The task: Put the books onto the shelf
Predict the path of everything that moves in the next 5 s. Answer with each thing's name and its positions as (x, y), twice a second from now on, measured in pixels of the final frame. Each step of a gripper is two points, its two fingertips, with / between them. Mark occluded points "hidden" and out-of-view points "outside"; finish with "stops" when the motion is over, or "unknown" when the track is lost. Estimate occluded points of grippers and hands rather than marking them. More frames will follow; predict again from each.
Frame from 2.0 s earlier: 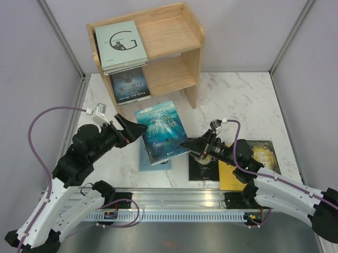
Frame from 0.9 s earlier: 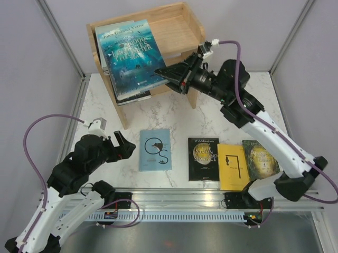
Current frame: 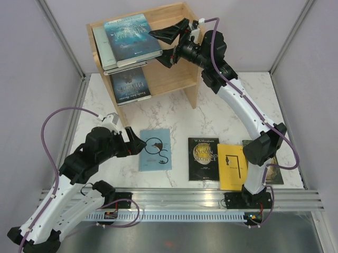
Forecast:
teal ocean cover book: (133, 40) (135, 40) (127, 39) (125, 41) (133, 44) (135, 44) (135, 44) (131, 42) (125, 39) (119, 38) (117, 39)
robot's right gripper: (151, 33)/(151, 51) (158, 43)/(159, 48) (149, 44)/(150, 49) (138, 35)/(141, 49) (159, 42)/(163, 58) (168, 47)/(170, 53) (170, 49)/(171, 51) (162, 52)/(162, 53) (150, 43)/(151, 44) (141, 43)/(142, 45) (155, 36)/(159, 51)

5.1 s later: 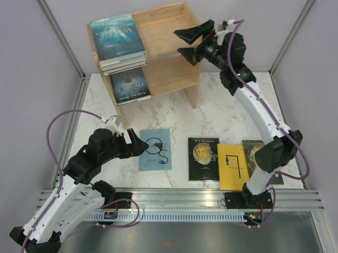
yellow book: (233, 167) (233, 167) (233, 167) (228, 160) (224, 154) (224, 150) (225, 148) stops
black book with gold moon: (204, 159) (204, 159) (204, 159) (205, 159) (210, 161) (218, 164) stops
robot's left gripper: (133, 148)/(148, 145) (149, 152)/(163, 150) (175, 158)/(188, 157) (190, 155)/(201, 153) (196, 161)/(201, 160) (203, 165)/(203, 165) (189, 164)/(189, 164) (140, 146)/(152, 141) (131, 153)/(143, 146) (145, 145)/(154, 140) (156, 154)/(158, 152)
robot's right gripper: (177, 32)/(180, 48) (219, 96)/(229, 107) (218, 146)/(230, 156) (214, 140)/(223, 149) (207, 136)/(215, 144) (206, 137)/(214, 146) (210, 143)/(221, 152) (192, 149)/(204, 155) (173, 135)/(185, 141) (164, 134)/(174, 141) (164, 133)/(173, 140)

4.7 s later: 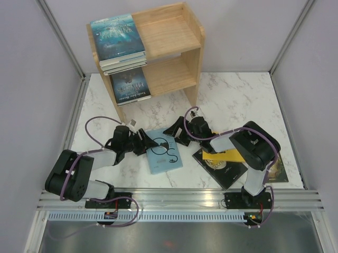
light blue book: (163, 150) (161, 145) (158, 140) (158, 136) (160, 135) (160, 135) (159, 128) (149, 104) (136, 80) (128, 80) (130, 82)
robot's left gripper: (151, 149)/(158, 145) (159, 149)/(159, 149) (151, 141)/(151, 140) (151, 136)/(151, 136) (152, 134)/(152, 134) (152, 139)/(154, 133) (142, 139)/(149, 132) (113, 138)/(126, 133) (106, 150)/(121, 144) (107, 154)/(123, 148) (108, 154)/(123, 149)
robot's right gripper: (164, 133)/(174, 140) (165, 136)/(174, 142) (178, 143)/(189, 149) (180, 138)/(187, 145) (179, 139)/(180, 140) (180, 140)/(180, 141) (182, 131)/(182, 132) (170, 106)/(170, 107) (154, 84)/(154, 85) (140, 84)/(142, 87) (144, 84)/(156, 94)

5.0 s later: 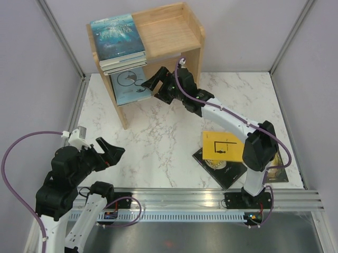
yellow book: (226, 147) (226, 147) (226, 147) (214, 155) (188, 173) (187, 174) (186, 175) (187, 175) (186, 168) (184, 136) (175, 136)
black book with gold moon: (220, 164) (220, 164) (220, 164) (217, 166) (211, 170) stops
robot's left gripper: (108, 154)/(123, 149) (124, 155)/(137, 151) (139, 152)/(149, 146) (140, 153)/(150, 148) (145, 158)/(155, 153) (162, 167)/(172, 164) (169, 173)/(176, 171) (176, 183)/(176, 183) (175, 178)/(176, 178) (174, 147)/(174, 147) (166, 145)/(166, 145)
robot's right gripper: (144, 84)/(156, 94) (191, 105)/(206, 112) (243, 129)/(254, 142) (221, 127)/(232, 137) (193, 139)/(206, 147) (205, 144)/(218, 153) (199, 153)/(210, 162) (198, 153)/(207, 161) (198, 147)/(208, 155) (193, 142)/(203, 147) (187, 142)/(191, 148)

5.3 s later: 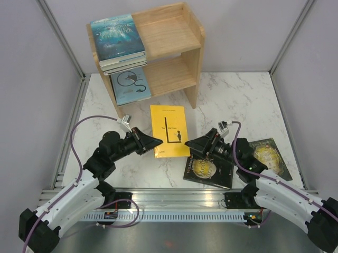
yellow book: (170, 131) (169, 127) (168, 127) (165, 124) (157, 107) (140, 80) (129, 79) (129, 81) (130, 82) stops
robot's left gripper: (161, 141)/(162, 141) (160, 138)/(160, 137) (160, 138)/(160, 137) (152, 142)/(155, 137) (132, 144)/(140, 141) (122, 154)/(133, 151) (121, 156)/(132, 153) (122, 157)/(132, 154) (122, 157)/(132, 154) (124, 157)/(135, 153) (147, 167)/(157, 163)
robot's right gripper: (185, 143)/(189, 149) (180, 145)/(183, 151) (180, 145)/(180, 145) (176, 142)/(176, 143) (170, 124)/(171, 125) (151, 89)/(151, 90) (139, 89)/(140, 90) (132, 84)/(140, 93) (143, 88)/(157, 96) (164, 88)/(179, 94) (206, 135)/(222, 140)

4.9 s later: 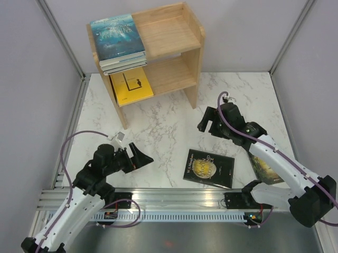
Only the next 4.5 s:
black book with gold moon: (209, 169) (209, 169) (210, 169) (196, 168) (181, 168) (180, 171) (181, 175) (182, 176) (183, 174) (183, 173)
robot's left gripper: (142, 164)/(152, 159) (164, 180)/(176, 178) (189, 180)/(202, 178) (191, 171)/(203, 166) (174, 148)/(186, 142) (160, 162)/(173, 159) (165, 166)/(174, 164) (167, 173)/(173, 172) (173, 171)/(174, 171) (174, 168)/(174, 167)
robot's right gripper: (199, 126)/(216, 131) (208, 142)/(224, 147) (208, 145)/(223, 150) (201, 144)/(212, 150) (189, 157)/(198, 163) (185, 157)/(194, 163) (186, 157)/(194, 164) (185, 157)/(192, 163) (185, 158)/(191, 163) (186, 156)/(195, 163)

